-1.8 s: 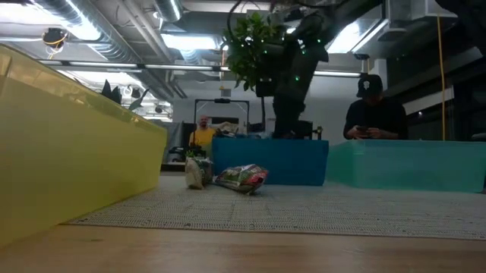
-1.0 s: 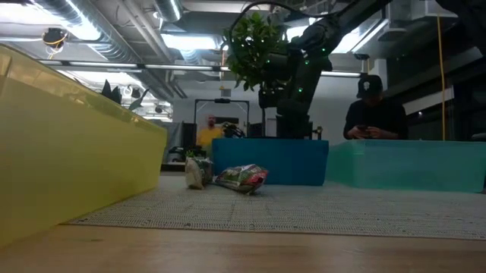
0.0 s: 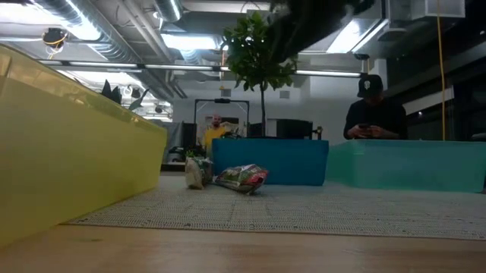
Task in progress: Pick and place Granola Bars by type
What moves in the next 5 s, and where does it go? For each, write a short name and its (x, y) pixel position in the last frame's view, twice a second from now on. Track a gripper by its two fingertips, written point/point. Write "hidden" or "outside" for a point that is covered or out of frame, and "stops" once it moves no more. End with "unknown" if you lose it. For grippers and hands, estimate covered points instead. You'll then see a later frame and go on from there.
red and green granola bar: (241, 179) (241, 179) (241, 179) (241, 179) (242, 179) (245, 178) (254, 156) (252, 71) (266, 24) hidden hidden
robot's right gripper: (284, 57)/(270, 64) (277, 28)/(272, 49) (248, 66)/(265, 99) (235, 136)/(264, 154) (239, 169)/(268, 179) (247, 173)/(257, 176) (266, 161)/(267, 161) (252, 70)/(253, 71) (256, 10)/(257, 12) outside outside

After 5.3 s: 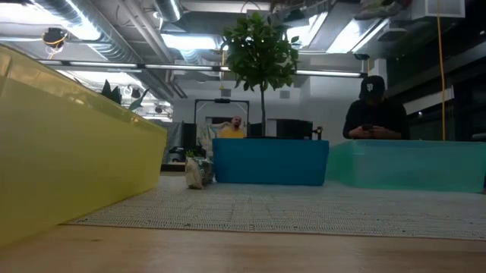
red and green granola bar: (382, 6) (377, 44) (371, 82) (370, 120) (374, 158) (377, 175) stops
robot's right gripper: outside/(389, 0) (390, 39)/(390, 39) (387, 66)/(387, 67) (379, 119)/(379, 120) (376, 144)/(377, 145) (375, 145)/(377, 146) (328, 74)/(327, 84) (280, 7)/(271, 17) (265, 85)/(238, 80) (237, 143)/(206, 129) (225, 178)/(195, 160)

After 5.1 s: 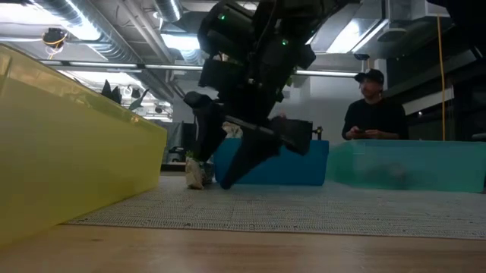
beige and green granola bar: (198, 173) (196, 145) (204, 73) hidden hidden hidden hidden hidden hidden hidden hidden
robot's right gripper: (225, 184)/(197, 168) (206, 171)/(202, 169) (187, 55)/(187, 55) outside outside outside outside outside outside outside outside

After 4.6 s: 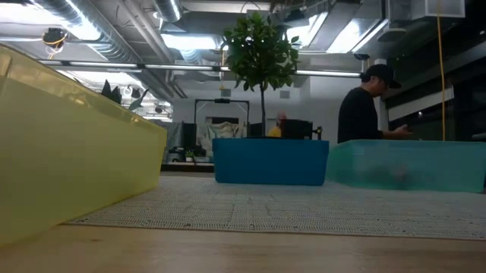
beige and green granola bar: hidden (27, 11) (53, 18) (41, 49) hidden hidden hidden hidden hidden hidden hidden
robot's left gripper: outside outside (14, 64)/(13, 63) outside outside (21, 86)/(1, 82) outside outside (166, 35)/(166, 35) (135, 46)/(135, 46) (130, 54)/(130, 54)

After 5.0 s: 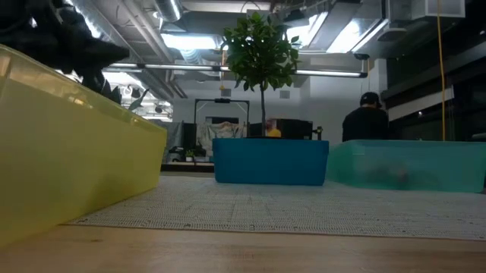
robot's left gripper: (130, 54)/(130, 54) (132, 72)/(132, 72) stops
robot's right gripper: outside outside outside outside outside outside outside (389, 59)/(389, 59) stops

